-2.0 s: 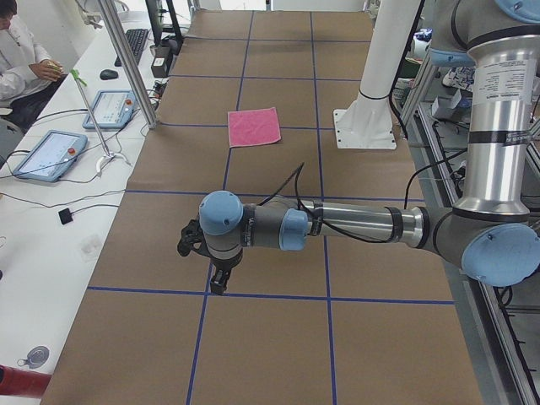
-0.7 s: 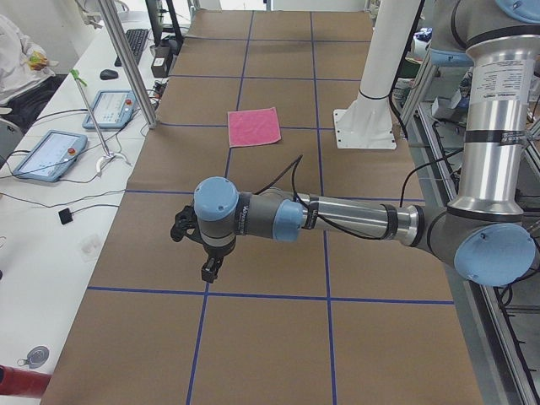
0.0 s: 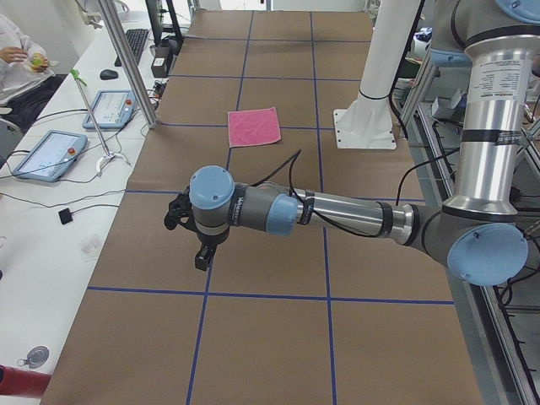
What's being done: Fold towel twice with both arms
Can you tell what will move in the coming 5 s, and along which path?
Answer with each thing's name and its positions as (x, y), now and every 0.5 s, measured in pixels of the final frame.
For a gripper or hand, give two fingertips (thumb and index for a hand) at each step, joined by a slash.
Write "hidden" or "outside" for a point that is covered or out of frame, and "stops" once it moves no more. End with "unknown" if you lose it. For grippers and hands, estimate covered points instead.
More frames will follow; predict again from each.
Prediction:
hand on the left: (21, 50)/(28, 55) (28, 60)/(36, 65) (33, 66)/(41, 71) (33, 66)/(41, 72) (33, 66)/(41, 71) stops
hand on the right: (37, 57)/(40, 67) (38, 61)/(41, 69) (39, 64)/(41, 70) (30, 57)/(31, 60) (6, 36)/(4, 32) (27, 50)/(24, 52) (36, 58)/(34, 63) (36, 60)/(35, 65) (35, 62)/(36, 68) (35, 62)/(36, 68) (37, 54)/(39, 58)
robot's left gripper: (206, 260)/(219, 232) (208, 228)/(219, 202) (218, 195)/(223, 172) (237, 167)/(236, 146) (259, 150)/(254, 132) (271, 139)/(263, 121) (273, 135)/(264, 120) (274, 137)/(268, 125) (277, 137)/(272, 128) (280, 141)/(275, 131) (280, 139)/(278, 136)
robot's right gripper: (263, 6)/outside (257, 15)/(257, 7) (253, 28)/(255, 22) (252, 37)/(256, 33) (251, 48)/(256, 44) (253, 64)/(261, 61) (255, 74)/(264, 72) stops

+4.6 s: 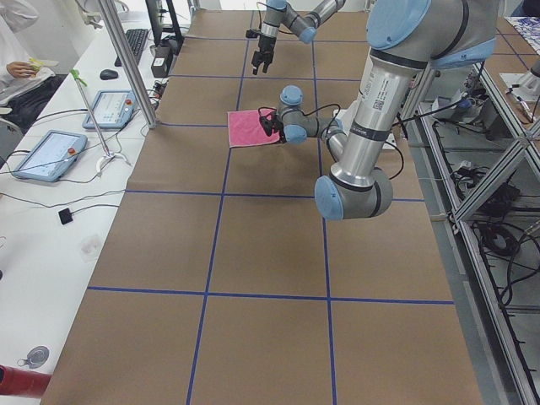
hand on the right: (35, 62)/(36, 68) (37, 50)/(39, 54) (39, 38)/(42, 40) (38, 53)/(37, 58) (37, 59)/(35, 65) (37, 59)/(35, 65) (38, 58)/(36, 64) (39, 57)/(38, 63) (38, 57)/(36, 62) stops
robot's right gripper: (255, 76)/(265, 74) (256, 76)/(265, 74) (256, 76)/(265, 74) (257, 78)/(266, 76) (264, 89)/(273, 86) (271, 102)/(280, 99) (273, 107)/(279, 105) (273, 109)/(278, 107) stops

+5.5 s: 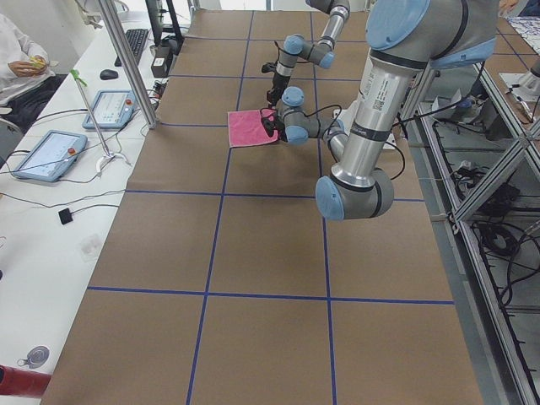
hand on the left: (33, 62)/(42, 66) (27, 81)/(36, 87) (21, 100)/(29, 107) (14, 119)/(23, 128) (13, 121)/(21, 130) (12, 122)/(20, 131) stops
hand on the right: (37, 57)/(33, 62) (33, 78)/(31, 84) (30, 100)/(29, 105) (26, 121)/(27, 127) outside outside outside outside outside outside outside
robot's left gripper: (280, 137)/(280, 137) (280, 137)/(280, 137) (280, 137)/(280, 137) (280, 137)/(280, 137) (280, 136)/(280, 136) (279, 134)/(279, 134) (278, 131)/(278, 131) (276, 129)/(276, 129) (271, 130)/(271, 130) (265, 126)/(265, 126) (261, 123)/(261, 123)
robot's right gripper: (270, 109)/(274, 107) (271, 109)/(273, 108) (271, 109)/(273, 108) (271, 109)/(273, 108) (272, 108)/(272, 108) (272, 104)/(272, 104) (276, 102)/(276, 102) (278, 103)/(278, 103) (274, 101)/(274, 101) (269, 98)/(269, 98) (265, 96)/(265, 96)

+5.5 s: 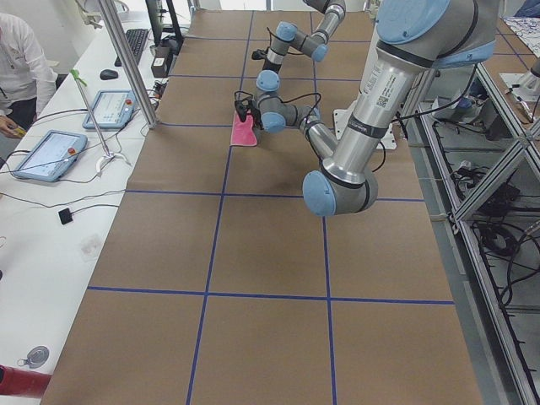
hand on the left: (13, 125)/(20, 134) (29, 108)/(36, 115) (44, 92)/(51, 96) (54, 79)/(61, 81) (47, 73)/(55, 77) (41, 67)/(50, 72) (40, 66)/(49, 71) (40, 65)/(49, 71) (40, 65)/(49, 71) (36, 61)/(44, 66) outside
hand on the right: outside outside outside (57, 72)/(63, 76) (49, 67)/(53, 72) (41, 62)/(43, 67) stops
robot's left gripper: (253, 126)/(253, 126) (247, 130)/(247, 130) (243, 132)/(243, 132) (241, 134)/(241, 133) (240, 134)/(240, 134) (238, 136)/(238, 136) (234, 139)/(233, 134) (224, 140)/(221, 131) (222, 139)/(218, 129) (227, 138)/(222, 123) (235, 139)/(231, 121)
robot's right gripper: (259, 99)/(259, 99) (257, 100)/(257, 100) (254, 101)/(254, 101) (252, 102)/(252, 102) (251, 102)/(251, 102) (250, 104)/(250, 104) (248, 103)/(248, 103) (239, 101)/(241, 100) (228, 99)/(238, 95) (224, 91)/(234, 85) (223, 72)/(229, 64)

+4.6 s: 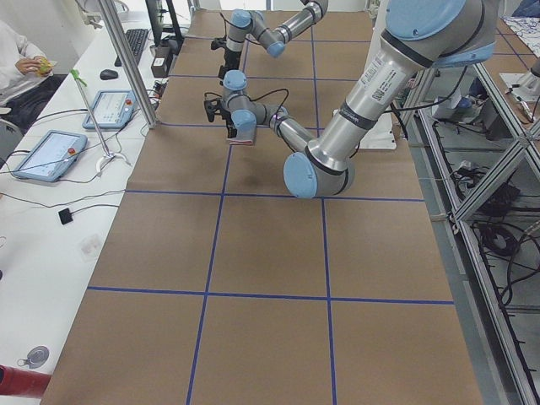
hand on the left: (35, 60)/(42, 64) outside outside outside outside outside (6, 33)/(3, 30) (21, 47)/(25, 49) (35, 61)/(44, 66) (31, 68)/(39, 74) (30, 70)/(38, 76)
hand on the right: (40, 59)/(40, 67) (41, 59)/(40, 66) (42, 58)/(40, 65) (43, 59)/(40, 66) (43, 60)/(40, 67) (43, 60)/(39, 67) (42, 60)/(39, 67) (42, 59)/(39, 66) (41, 59)/(39, 66) (35, 66)/(36, 72) (34, 68)/(35, 74)
robot's left gripper: (230, 137)/(224, 120) (238, 142)/(234, 123) (247, 144)/(243, 126) (249, 144)/(243, 126) (251, 143)/(245, 127) (254, 142)/(249, 129) (254, 143)/(249, 130) (254, 144)/(249, 132) stops
robot's right gripper: (223, 87)/(232, 81) (223, 64)/(228, 57) (226, 41)/(227, 32) (236, 24)/(235, 17) (241, 23)/(239, 15) stops

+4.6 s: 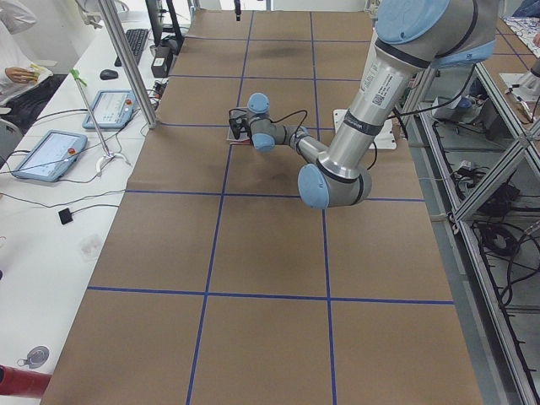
pink towel with grey underside: (242, 127) (242, 127) (242, 127) (242, 127) (242, 127) (242, 127) (242, 127) (242, 130) (243, 134) (243, 139) (243, 140)
robot's left gripper: (252, 142)/(250, 135) (252, 141)/(250, 135) (251, 141)/(249, 135) (251, 141)/(249, 135) (251, 139)/(250, 135) (251, 138)/(250, 135) (250, 137)/(250, 135) (250, 135)/(250, 134) (249, 140)/(249, 139) (252, 150)/(252, 149) (253, 146)/(253, 146)

